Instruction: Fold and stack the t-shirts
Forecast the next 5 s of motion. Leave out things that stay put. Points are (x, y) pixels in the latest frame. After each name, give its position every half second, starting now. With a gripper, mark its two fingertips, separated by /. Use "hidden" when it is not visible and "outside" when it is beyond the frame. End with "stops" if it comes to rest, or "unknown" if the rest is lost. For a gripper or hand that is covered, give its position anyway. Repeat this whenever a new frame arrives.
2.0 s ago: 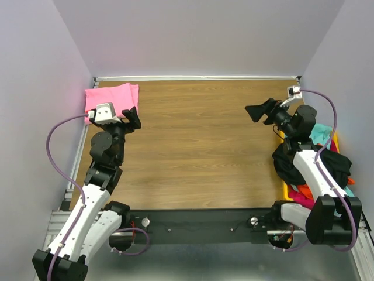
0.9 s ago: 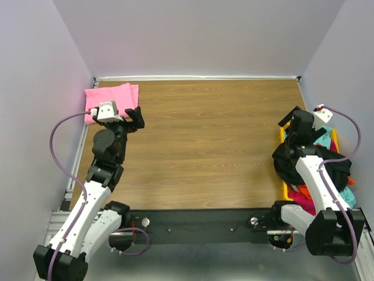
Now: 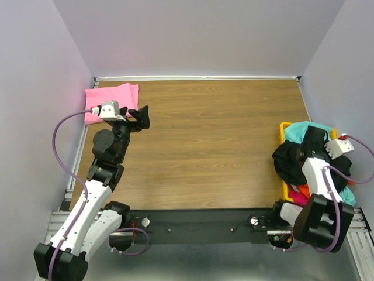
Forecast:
black t-shirt: (310, 165) (310, 158) (270, 104) (208, 98) (213, 125) (213, 125) (213, 125) (213, 125) (213, 124) (210, 120) (200, 114)
robot's left gripper: (127, 106)/(147, 105) (128, 107)/(147, 107) (120, 109)/(141, 107) (119, 112)/(139, 109) (134, 109)/(152, 108) (185, 125)/(198, 129) (189, 130)/(201, 133) (186, 139)/(198, 142) (192, 143)/(194, 143) (184, 127)/(184, 127) (146, 100)/(146, 100)
robot's right gripper: (319, 158)/(322, 165) (330, 134)/(330, 134) (278, 76)/(278, 76) (223, 81)/(224, 81) (233, 117)/(249, 121) (238, 118)/(255, 122) (238, 125)/(253, 130) (236, 126)/(248, 131) (238, 126)/(246, 129) (241, 118)/(241, 118) (256, 90)/(256, 90)

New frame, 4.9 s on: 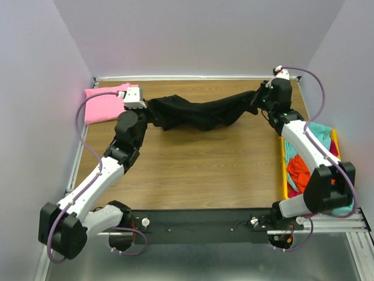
black t-shirt: (201, 112) (197, 121) (205, 130) (205, 130) (205, 130) (205, 130) (205, 130) (205, 130) (205, 130) (205, 131) (199, 133)
robot's left gripper: (152, 101)/(152, 101) (137, 101)/(137, 101) (136, 98)/(148, 97) (186, 128)/(197, 130) (203, 150)/(211, 153) (202, 155)/(208, 157) (199, 156)/(205, 158) (200, 156)/(202, 156) (198, 148)/(198, 148) (188, 134)/(188, 134) (154, 109)/(154, 109)
robot's right gripper: (252, 95)/(252, 95) (259, 91)/(259, 91) (245, 103)/(251, 105) (243, 111)/(256, 115) (244, 112)/(257, 117) (244, 114)/(257, 118) (244, 114)/(257, 118) (244, 114)/(257, 118) (248, 114)/(262, 119) (246, 123)/(256, 127) (254, 114)/(254, 114)

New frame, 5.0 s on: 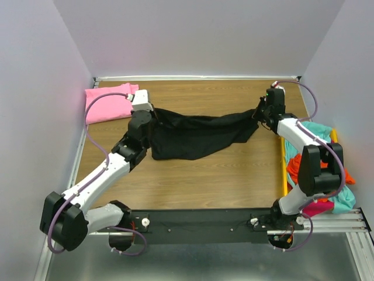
black t-shirt: (199, 133) (193, 137) (188, 140) (188, 140) (188, 140) (188, 140) (188, 140) (187, 129) (185, 121) (180, 120) (195, 125)
robot's left gripper: (153, 109)/(153, 109) (129, 103)/(129, 103) (140, 117)/(140, 117) (141, 116)/(141, 116) (141, 116)/(141, 116) (141, 117)/(141, 117) (141, 117)/(141, 117) (124, 98)/(124, 98) (90, 69)/(90, 69) (60, 53)/(60, 53) (141, 42)/(141, 42)
robot's right gripper: (254, 114)/(254, 114) (259, 105)/(264, 107) (249, 120)/(259, 124) (232, 125)/(241, 128) (227, 118)/(236, 120) (227, 121)/(231, 122) (228, 120)/(228, 120) (239, 91)/(239, 91) (261, 71)/(261, 71) (288, 53)/(288, 53) (255, 62)/(255, 62)

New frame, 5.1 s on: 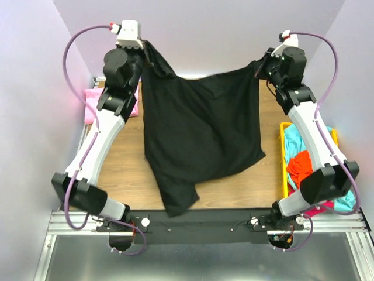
black t-shirt: (198, 126) (186, 82) (180, 104) (189, 138) (197, 127) (198, 119) stops
robot's left gripper: (144, 40)/(144, 40) (125, 39)/(125, 39) (67, 64)/(67, 64) (140, 24)/(140, 24) (157, 47)/(174, 49) (147, 68)/(166, 69) (150, 132)/(169, 130) (150, 156)/(169, 151) (151, 167)/(166, 162) (155, 172)/(168, 168) (159, 175)/(169, 172)
robot's right gripper: (254, 63)/(254, 63) (265, 59)/(265, 59) (295, 64)/(295, 64) (286, 58)/(286, 58) (247, 73)/(263, 78) (244, 87)/(261, 92) (238, 110)/(254, 115) (247, 125)/(262, 132) (251, 133)/(264, 140) (254, 130)/(267, 138) (253, 130)/(267, 137)

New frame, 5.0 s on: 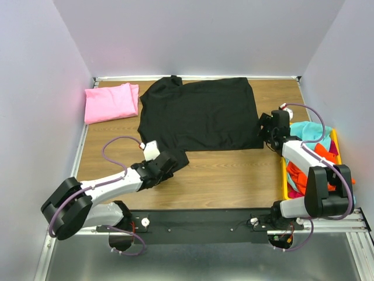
robot's left gripper: (159, 175)/(169, 172) (163, 175)/(163, 175) (164, 167)/(164, 167) (162, 161)/(162, 161) (161, 157)/(161, 157) (157, 149)/(157, 149) (156, 145)/(156, 145) (161, 143)/(161, 143) (162, 134)/(162, 134) (159, 118)/(159, 118) (156, 107)/(156, 107)
robot's right gripper: (253, 130)/(267, 137) (253, 129)/(266, 136) (255, 132)/(267, 139) (260, 142)/(265, 145) (263, 144)/(263, 144) (268, 140)/(268, 140) (269, 141)/(269, 141) (268, 142)/(268, 142) (265, 129)/(265, 129) (261, 123)/(261, 123) (260, 117)/(260, 117)

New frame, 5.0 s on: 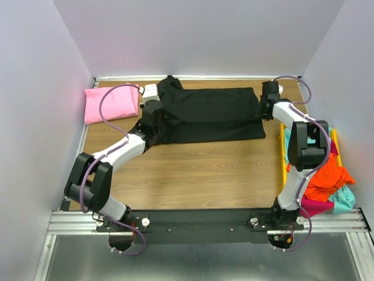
black t-shirt: (201, 114) (201, 113) (201, 113) (201, 113) (203, 114) (205, 115) (205, 116) (205, 116) (206, 117) (207, 117) (208, 119)
robot's left gripper: (157, 107)/(157, 107) (147, 97)/(165, 94) (156, 127)/(174, 125) (155, 135)/(172, 133) (150, 133)/(167, 129) (146, 143)/(158, 137) (146, 145)/(151, 141) (148, 142)/(151, 140) (150, 140)/(150, 140) (148, 145)/(148, 145) (146, 143)/(146, 143)
robot's right gripper: (260, 117)/(260, 117) (254, 110)/(269, 115) (256, 125)/(270, 130) (259, 134)/(267, 137) (263, 136)/(264, 136) (265, 139)/(265, 139) (265, 140)/(265, 140) (264, 138)/(264, 138) (264, 136)/(264, 136) (264, 139)/(264, 139) (266, 143)/(266, 143)

